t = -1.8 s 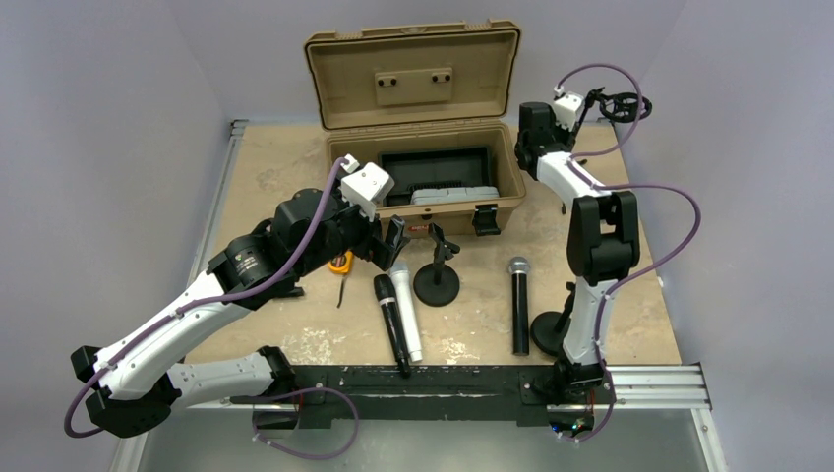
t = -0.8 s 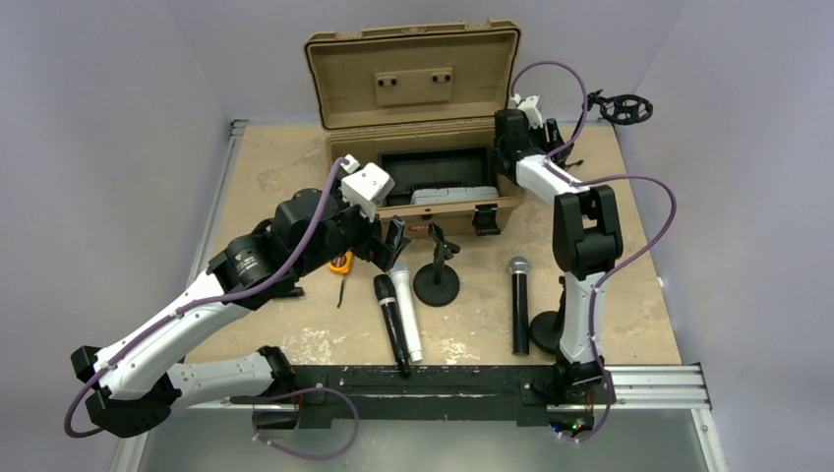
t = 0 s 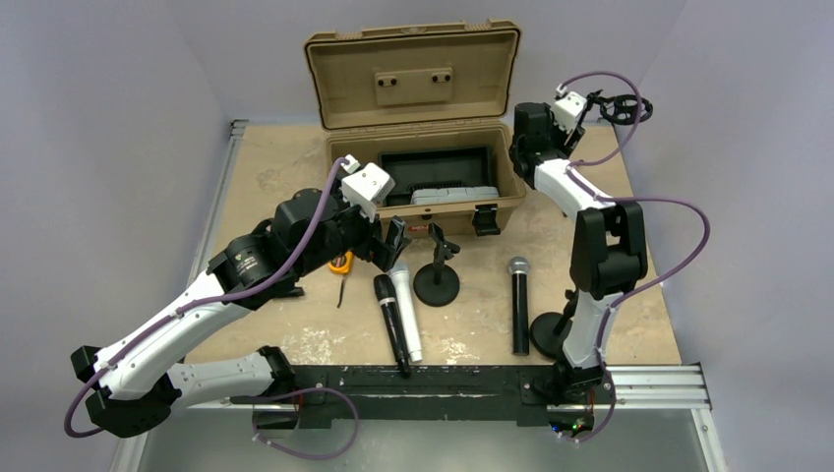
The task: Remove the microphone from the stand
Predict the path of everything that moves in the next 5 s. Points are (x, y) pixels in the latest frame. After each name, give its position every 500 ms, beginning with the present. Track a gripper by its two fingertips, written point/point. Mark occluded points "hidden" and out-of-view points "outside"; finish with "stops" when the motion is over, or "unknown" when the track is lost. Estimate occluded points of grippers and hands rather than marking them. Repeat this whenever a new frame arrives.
robot's right gripper: (554, 133)/(574, 146) (555, 138)/(574, 152) (563, 141)/(575, 150) (568, 142)/(570, 143) (559, 142)/(572, 147) (562, 147)/(568, 149) (566, 153)/(570, 153) (559, 154)/(570, 152) (553, 131)/(575, 141) (552, 143)/(571, 154) (559, 144)/(572, 152)

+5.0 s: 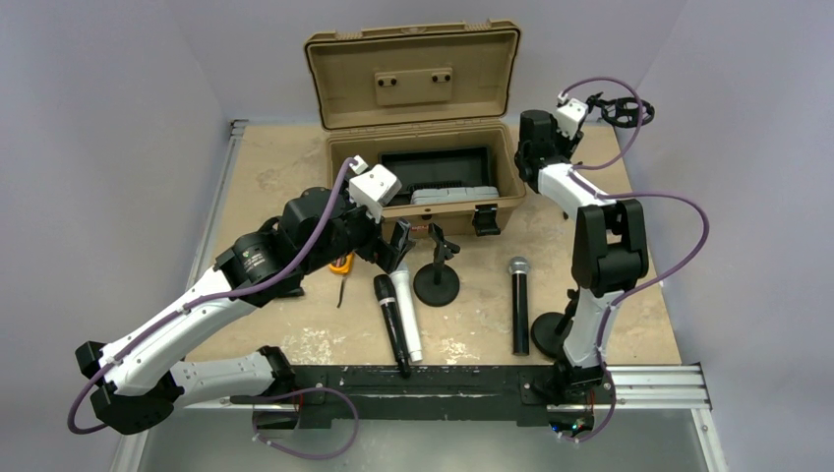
black tripod microphone stand with shock mount: (592, 141) (592, 140) (593, 142) (594, 142) (594, 142) (594, 142) (594, 143) (590, 149) (582, 158) (575, 165) (575, 166)
robot's right gripper: (559, 144)/(573, 152) (560, 148)/(570, 153) (567, 156)/(573, 156) (564, 156)/(575, 155) (554, 124)/(575, 128) (604, 52)/(605, 53) (605, 83)/(607, 83) (598, 90)/(599, 91) (578, 133)/(579, 133) (576, 107)/(585, 110) (576, 83)/(630, 86)

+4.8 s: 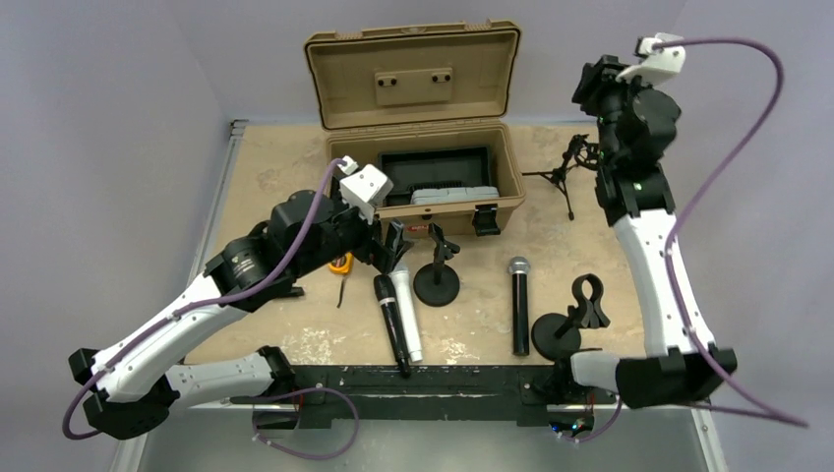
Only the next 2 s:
robot's left gripper: (377, 210)/(412, 241) (357, 204)/(395, 235) (220, 221)/(260, 245) (183, 244)/(218, 265) unknown
robot's right gripper: (589, 66)/(613, 70) (568, 134)/(621, 125) (592, 205)/(653, 182) (593, 206)/(654, 183) unknown

